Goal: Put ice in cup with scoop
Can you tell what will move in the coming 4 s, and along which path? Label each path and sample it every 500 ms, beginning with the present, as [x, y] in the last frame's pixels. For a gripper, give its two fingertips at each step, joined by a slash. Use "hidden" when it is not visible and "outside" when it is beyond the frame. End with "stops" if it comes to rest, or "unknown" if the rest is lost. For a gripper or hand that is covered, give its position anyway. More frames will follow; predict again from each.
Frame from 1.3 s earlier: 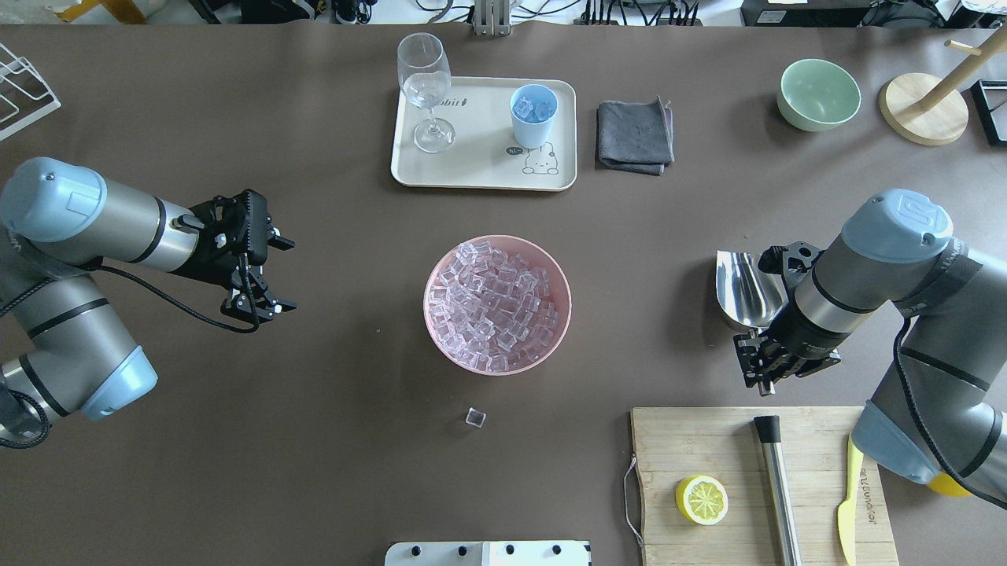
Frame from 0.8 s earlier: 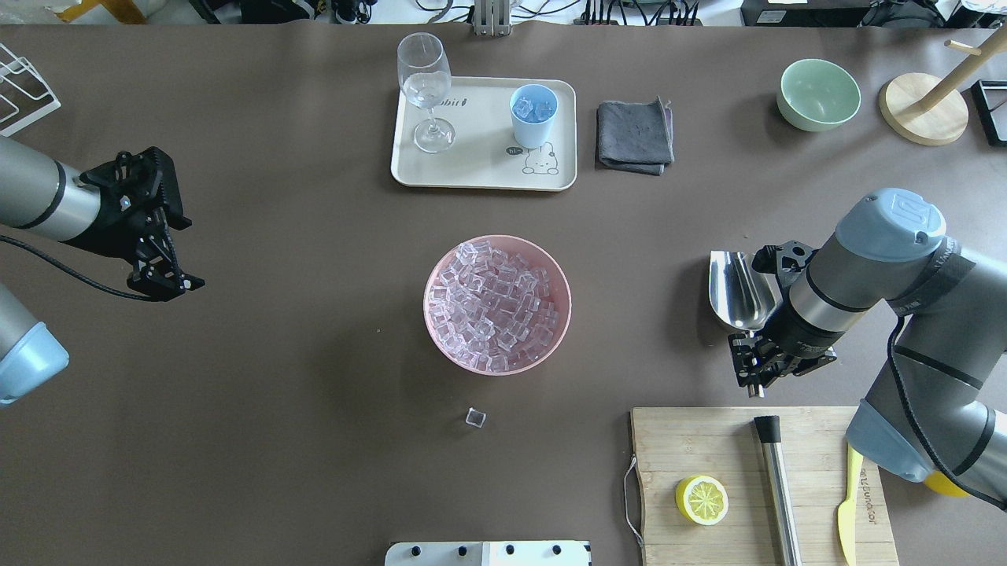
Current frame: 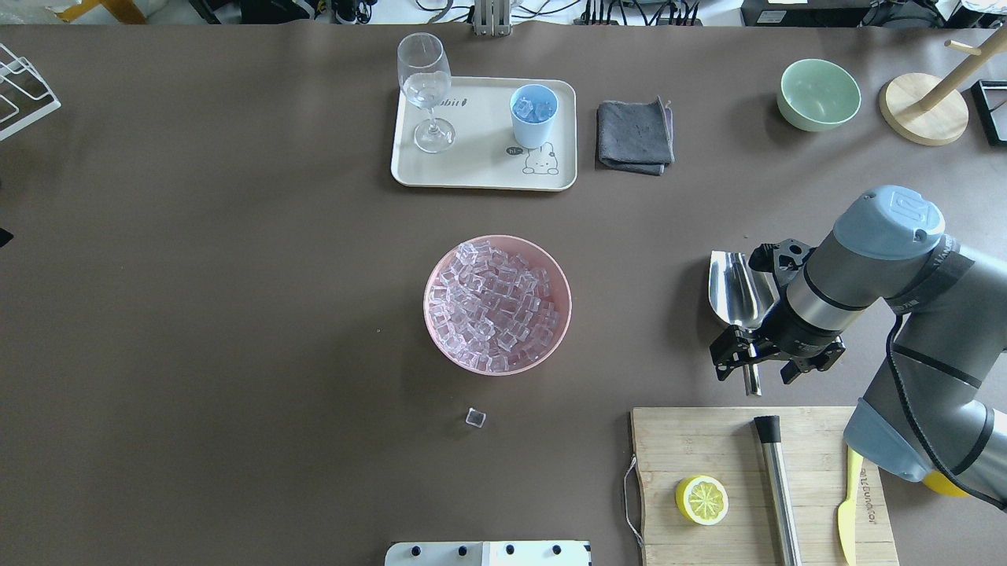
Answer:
robot's left gripper: outside/[14, 242] outside outside outside outside outside outside outside outside
robot's right gripper: [720, 376]/[779, 379] [727, 367]/[788, 369] [772, 327]/[835, 318] [900, 288]/[966, 274] outside outside outside stops

